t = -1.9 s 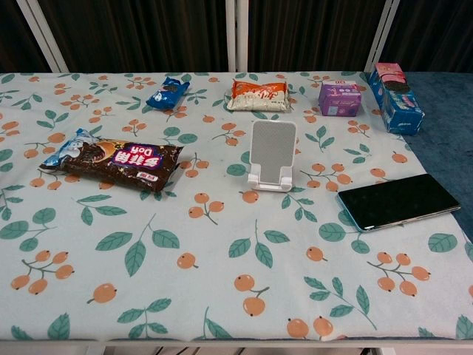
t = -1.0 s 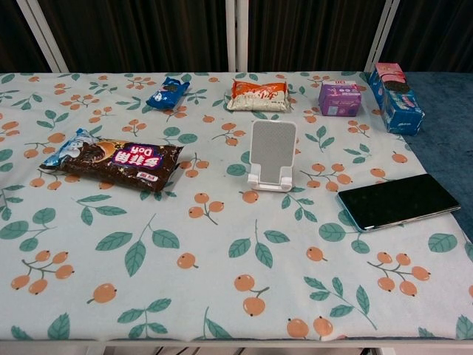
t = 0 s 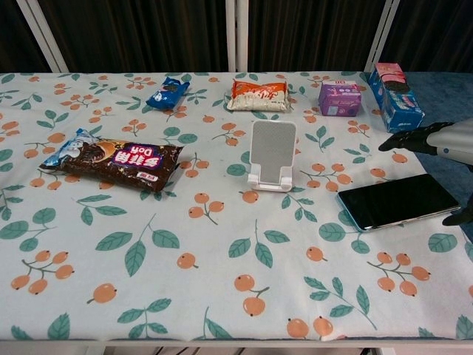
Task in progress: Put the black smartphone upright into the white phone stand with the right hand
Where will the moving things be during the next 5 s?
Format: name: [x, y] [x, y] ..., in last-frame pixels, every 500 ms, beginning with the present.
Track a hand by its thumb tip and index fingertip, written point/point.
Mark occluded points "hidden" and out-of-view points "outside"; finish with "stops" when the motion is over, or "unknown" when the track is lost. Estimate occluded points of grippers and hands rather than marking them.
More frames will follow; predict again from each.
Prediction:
black smartphone: [398, 202] [398, 202] [399, 202] [399, 202] [397, 199] [395, 194] [397, 172] [376, 75] [321, 40] [288, 53] [286, 67]
right robot hand: [443, 223]/[379, 149] [426, 226]/[368, 159] [420, 229]/[374, 180] [417, 228]/[375, 184] [411, 222]/[373, 182] [410, 216]/[373, 176] [410, 197]/[377, 154] [397, 102]/[357, 49] [351, 52]/[293, 16] [319, 59]/[250, 43] [317, 73]/[244, 69]

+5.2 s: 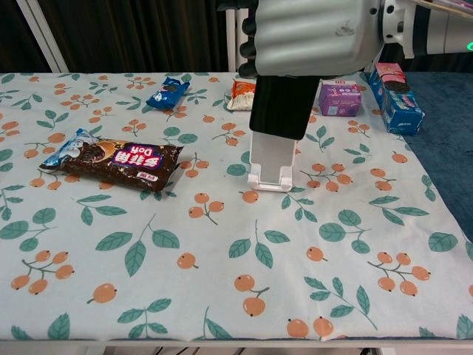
black smartphone: [288, 71] [285, 90] [278, 101] [272, 112] [272, 118] [276, 124] [280, 126] [281, 127] [274, 126] [275, 127] [279, 127]
right robot hand: [319, 77]/[245, 75] [314, 92]/[240, 101] [306, 107]/[235, 115] [300, 120]/[231, 128] [299, 129]/[232, 135] [302, 135]/[237, 139] [306, 138]/[240, 141] [307, 139]/[242, 142] [304, 140]/[229, 144] [306, 135]/[222, 138] [361, 80]/[263, 59]

